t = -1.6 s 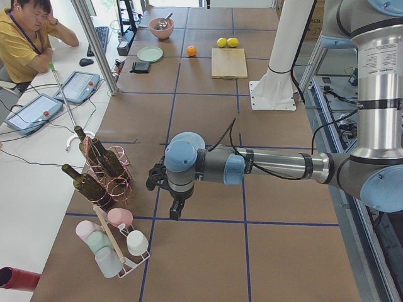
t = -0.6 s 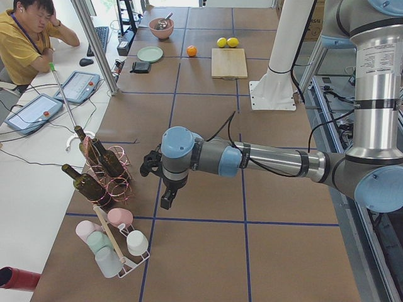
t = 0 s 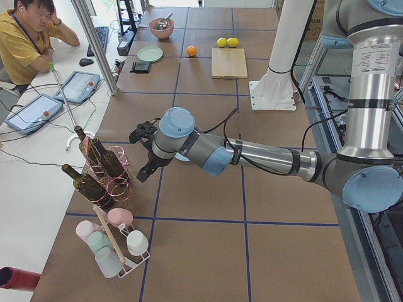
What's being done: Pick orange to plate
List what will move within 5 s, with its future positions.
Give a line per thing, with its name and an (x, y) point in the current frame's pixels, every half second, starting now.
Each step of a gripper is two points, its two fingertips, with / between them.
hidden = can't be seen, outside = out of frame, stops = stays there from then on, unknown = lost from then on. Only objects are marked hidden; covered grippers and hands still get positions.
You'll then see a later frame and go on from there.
light blue plate: (187, 147) (187, 147) (187, 147) (187, 147) (187, 147) (186, 139) (185, 132) (184, 121) (183, 104) (183, 90) (186, 91)
robot's left gripper: (143, 176)/(160, 160) (161, 158)/(175, 143) (174, 161)/(180, 145) (181, 165)/(183, 154) (184, 166)/(185, 157) (183, 162)/(184, 158) (182, 150)/(183, 149) (175, 119)/(175, 119) (174, 100)/(174, 99) (181, 101)/(182, 101) (186, 103)/(186, 102)

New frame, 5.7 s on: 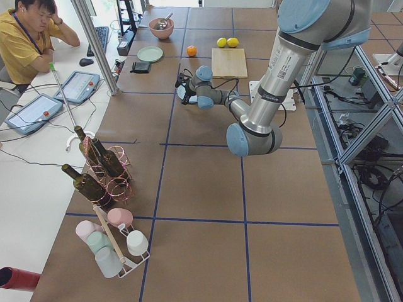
orange: (191, 51) (191, 51) (191, 51) (191, 51) (191, 51) (191, 51) (191, 51) (191, 51) (191, 55) (189, 67) (188, 80)
robot's left gripper: (183, 103)/(186, 96) (168, 110)/(177, 100) (149, 152)/(162, 141) (161, 206)/(173, 187) (179, 225)/(188, 203) stops
robot's right gripper: (200, 8)/(198, 2) (198, 9)/(194, 4) (196, 14)/(193, 9) (196, 17)/(192, 12) (196, 29)/(192, 24) (192, 47)/(189, 41) (190, 54)/(187, 47) (191, 57)/(189, 50) (191, 58)/(189, 53) (188, 67)/(187, 61) (183, 86)/(184, 79)

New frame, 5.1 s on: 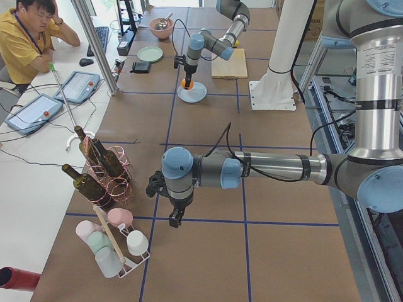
robot's left gripper: (178, 223)/(188, 202) (179, 223)/(188, 202) (179, 223)/(188, 202) (180, 225)/(189, 203) (183, 227)/(192, 204) (186, 225)/(193, 202) (189, 221)/(196, 199) (192, 219)/(199, 196) stops
robot's right gripper: (184, 90)/(185, 83) (188, 96)/(189, 88) (188, 95)/(188, 86) (180, 77)/(181, 68) (183, 40)/(180, 33) (190, 18)/(188, 12) (201, 12)/(200, 6) (208, 12)/(207, 7) stops

